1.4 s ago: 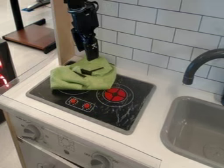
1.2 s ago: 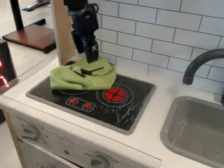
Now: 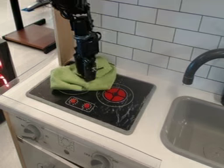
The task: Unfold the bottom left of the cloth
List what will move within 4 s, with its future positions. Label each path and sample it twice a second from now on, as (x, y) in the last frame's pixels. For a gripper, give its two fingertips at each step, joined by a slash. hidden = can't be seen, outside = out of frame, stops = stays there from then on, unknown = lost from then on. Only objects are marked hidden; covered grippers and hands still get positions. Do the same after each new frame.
green cloth: (84, 75) (84, 75) (83, 76) (84, 76) (81, 77) (74, 79) (71, 81) stops
black robot gripper: (81, 76)/(90, 81) (83, 78)/(88, 81) (83, 77)/(87, 79) (84, 69)/(87, 71) (72, 68)/(75, 69) (47, 81)/(50, 83) (42, 95)/(46, 98) (40, 88)/(47, 94) (38, 81)/(48, 90)

